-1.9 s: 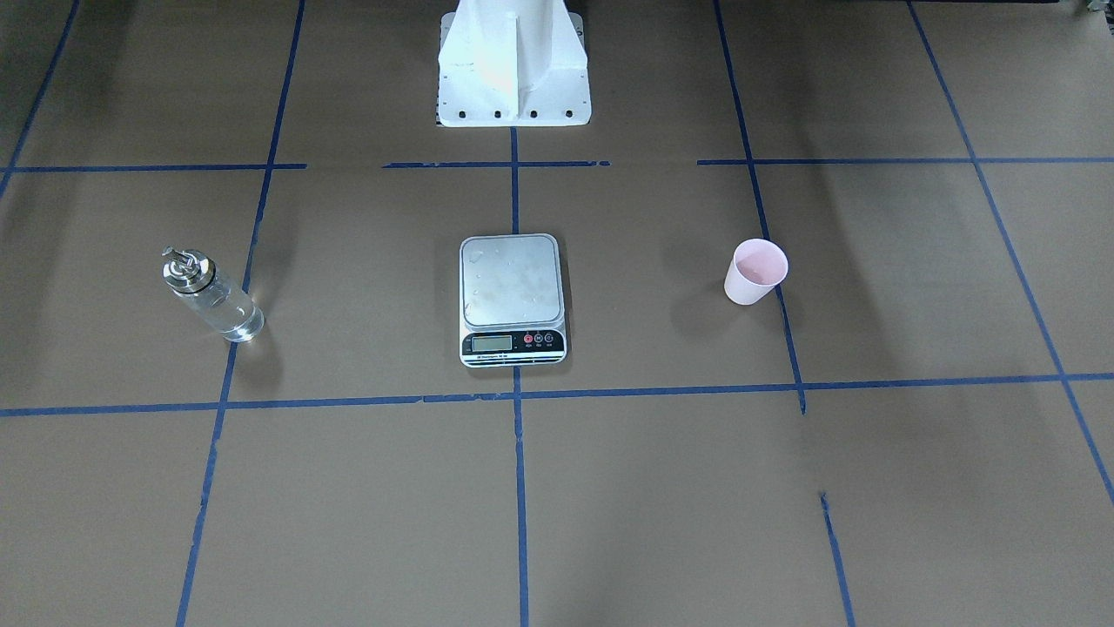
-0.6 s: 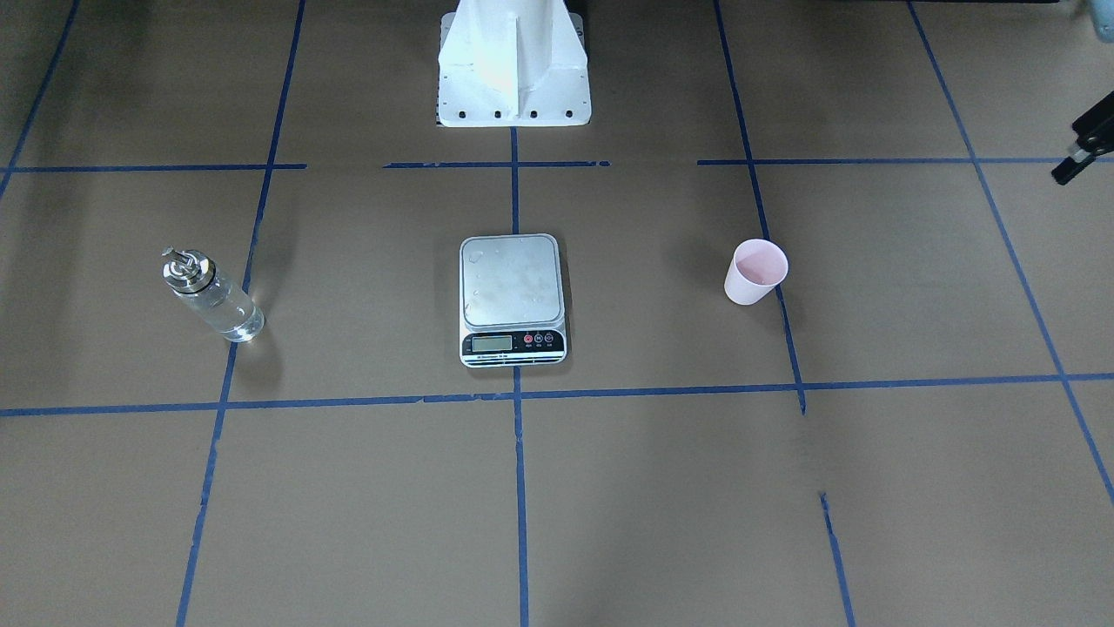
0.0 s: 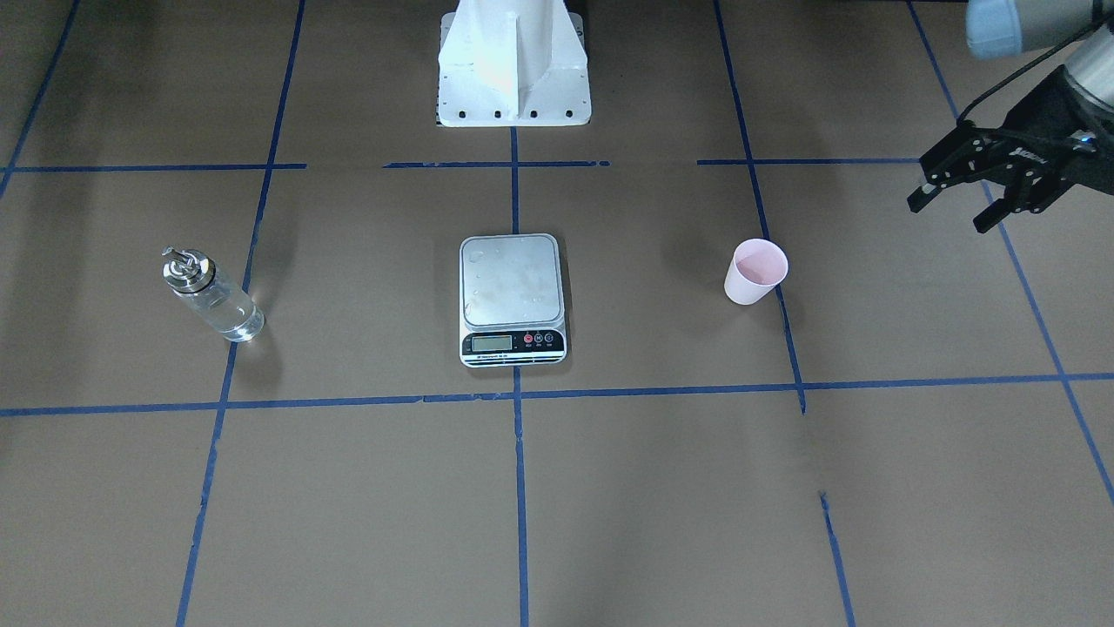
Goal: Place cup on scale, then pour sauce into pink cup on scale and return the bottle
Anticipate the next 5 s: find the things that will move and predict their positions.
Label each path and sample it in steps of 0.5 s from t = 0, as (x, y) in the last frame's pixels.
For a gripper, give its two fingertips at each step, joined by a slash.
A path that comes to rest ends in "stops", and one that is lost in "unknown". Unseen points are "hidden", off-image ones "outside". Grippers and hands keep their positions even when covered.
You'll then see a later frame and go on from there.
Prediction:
pink cup: (755, 272) (755, 272) (755, 272) (755, 272) (755, 272) (752, 270) (748, 267) (741, 262) (700, 236) (594, 239) (540, 246)
robot's left gripper: (976, 226)/(916, 205) (891, 238)/(834, 238) (842, 241)/(787, 245) (820, 243)/(766, 246) (807, 255)/(753, 258) (803, 258)/(751, 261) (786, 259)/(749, 261) (764, 259)/(761, 259) (728, 229)/(725, 229) (630, 221)/(628, 222) (551, 237)/(549, 238)

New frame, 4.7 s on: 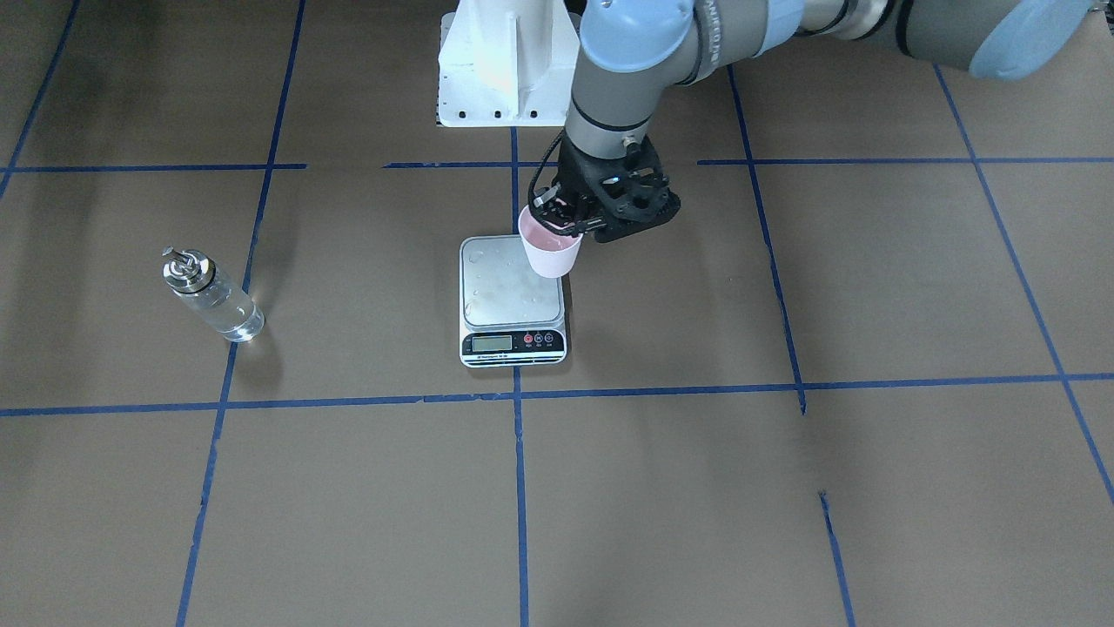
pink cup: (550, 240) (533, 250) (515, 260) stops
robot's left gripper: (587, 226)/(584, 227) (543, 243)/(540, 244) (534, 244)/(532, 245) (534, 248)/(532, 248) (551, 244)/(526, 252) (595, 202)/(535, 214) (645, 163)/(579, 164) (743, 189)/(671, 187) (820, 211)/(742, 206) (860, 219)/(780, 213) (867, 222)/(786, 216)
robot's right gripper: outside outside outside outside outside outside outside (63, 128)/outside (168, 175)/(99, 185) (203, 215)/(139, 230) (232, 237)/(167, 250)

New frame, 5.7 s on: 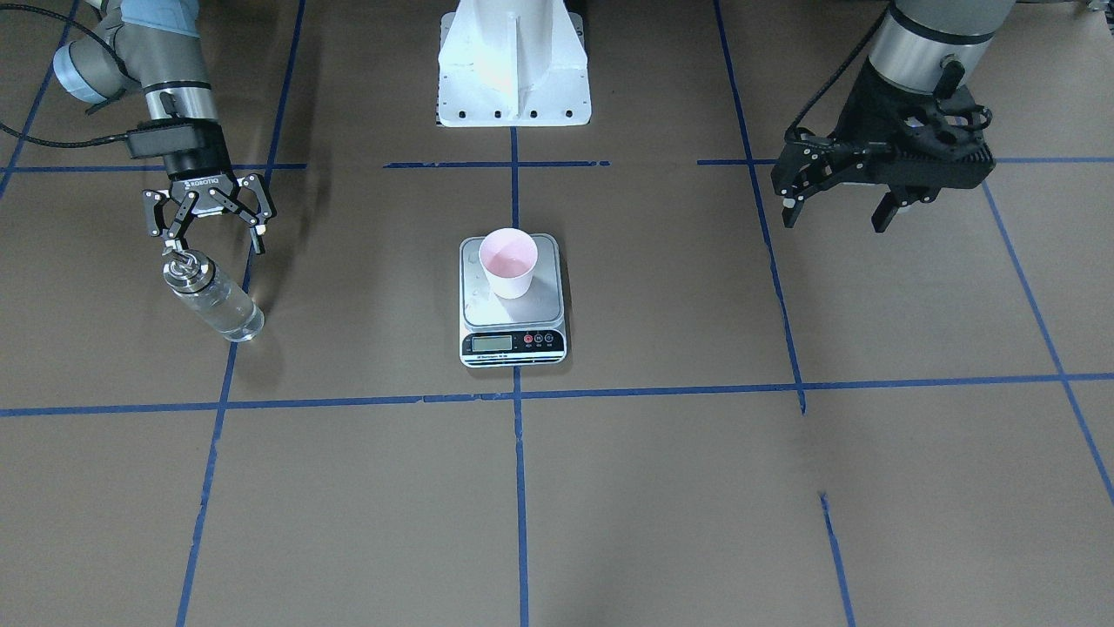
clear glass bottle with metal spout: (214, 296) (214, 296) (214, 296) (214, 296) (214, 296) (214, 296) (218, 296) (222, 296) (226, 287) (229, 271) (237, 264)
robot's left gripper: (871, 226)/(790, 220) (871, 226)/(790, 220) (871, 227)/(790, 222) (871, 229)/(791, 223) (871, 229)/(791, 224) (871, 229)/(790, 224) (870, 228)/(789, 223) (868, 227)/(788, 222) (871, 226)/(790, 220) (922, 219)/(837, 211) (1068, 228)/(972, 218)
robot's right gripper: (260, 256)/(193, 268) (250, 264)/(182, 274) (250, 275)/(184, 286) (242, 290)/(175, 300) (256, 304)/(188, 315) (257, 309)/(189, 320) (260, 312)/(192, 323) (259, 317)/(194, 328) (261, 318)/(212, 328) (260, 306)/(205, 314) (278, 293)/(218, 301)

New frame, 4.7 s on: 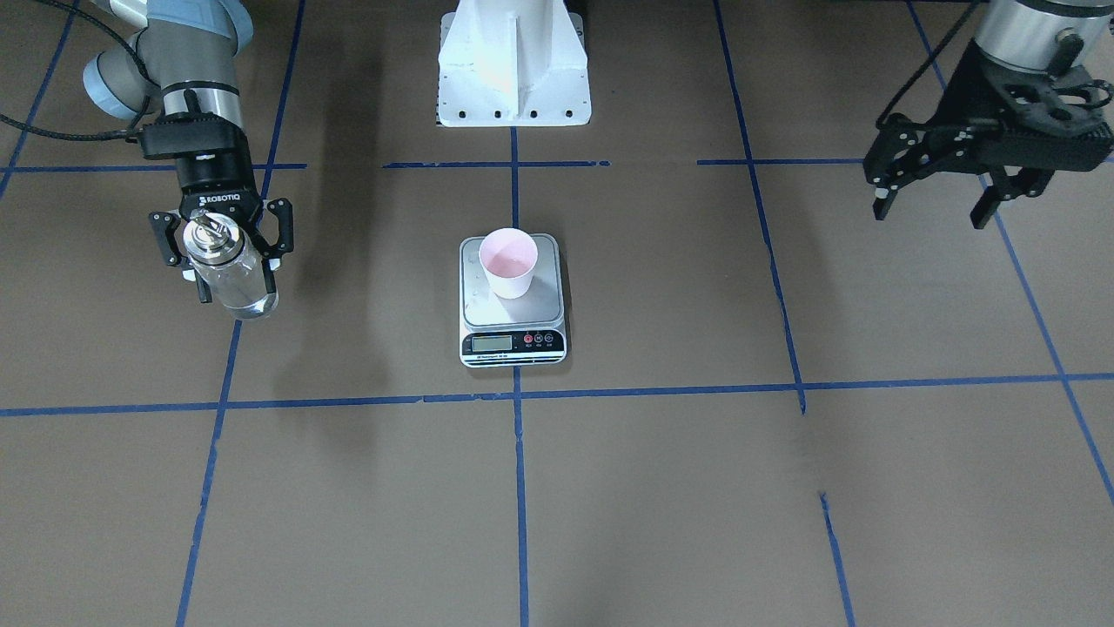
clear glass bottle with metal spout: (230, 265) (242, 263) (255, 258) (268, 251) (315, 251) (344, 253) (365, 254) (370, 255) (381, 258) stops
robot's left gripper: (970, 223)/(881, 214) outside/(1041, 216) outside outside outside outside outside stops
robot's right gripper: (269, 297)/(212, 305) (279, 295)/(218, 301) (274, 300)/(212, 301) (285, 290)/(228, 285) (339, 284)/(294, 272) (350, 287)/(315, 269) (371, 288)/(344, 268) (368, 288)/(353, 266) (374, 291)/(365, 268) (381, 292)/(375, 269) (374, 286)/(375, 259)

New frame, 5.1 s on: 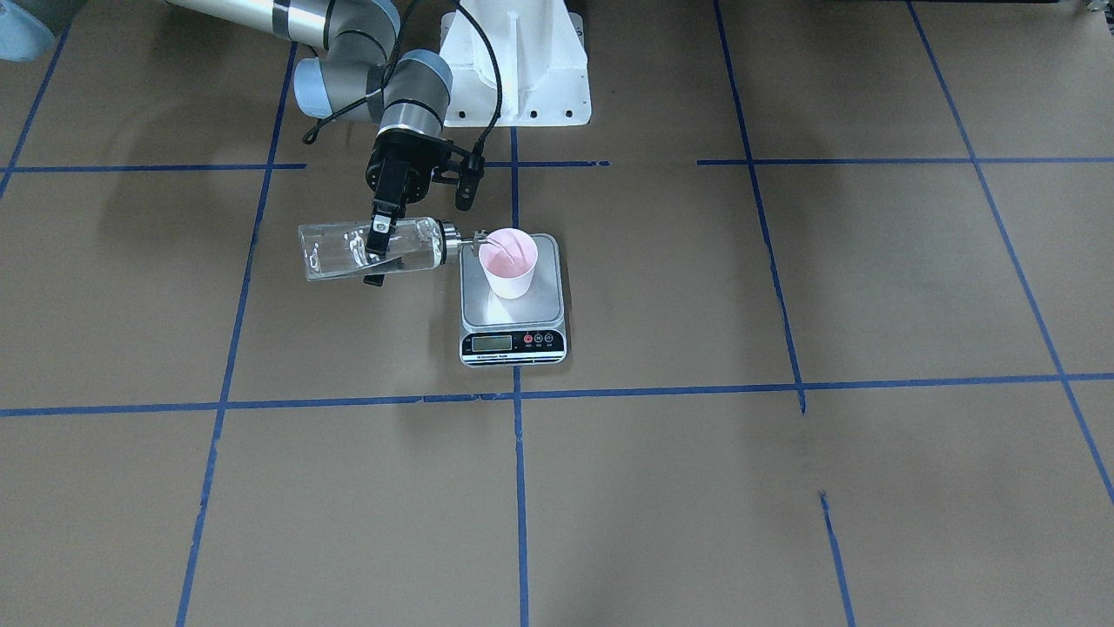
clear glass bottle with metal spout: (383, 249) (382, 242) (382, 235) (380, 230) (378, 231) (379, 237) (379, 236) (379, 235) (338, 241) (286, 248) (236, 255)
robot's right gripper: (373, 284)/(375, 257) (368, 278)/(376, 250) (365, 272)/(377, 244) (368, 264)/(371, 234) (372, 269)/(365, 239) (380, 274)/(364, 247) (389, 278)/(364, 253) (396, 275)/(360, 256) (365, 261)/(316, 250) (306, 279)/(250, 279) (269, 286)/(214, 291)

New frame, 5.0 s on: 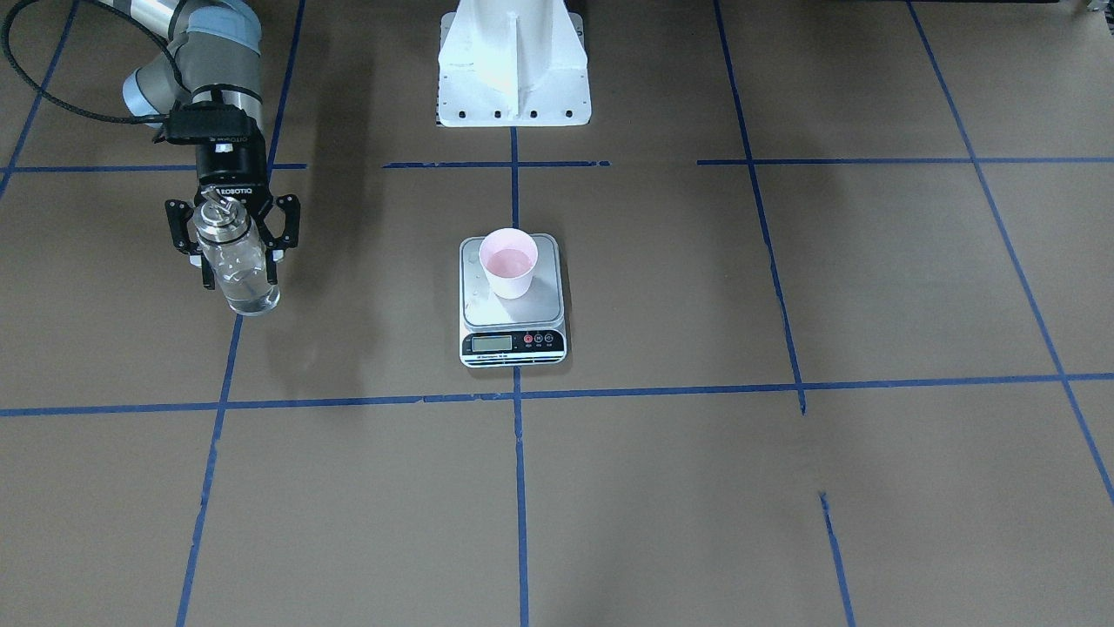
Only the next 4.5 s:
clear glass bottle with metal spout: (237, 254) (221, 272) (210, 286) (208, 294) (205, 301) stops
robot's right gripper: (270, 286)/(214, 290) (258, 297)/(206, 302) (240, 321)/(189, 325) (237, 331)/(188, 335) (236, 334)/(187, 337) (235, 336)/(186, 339) (238, 333)/(184, 337) (245, 326)/(176, 331) (237, 312)/(166, 319) (237, 308)/(167, 314)

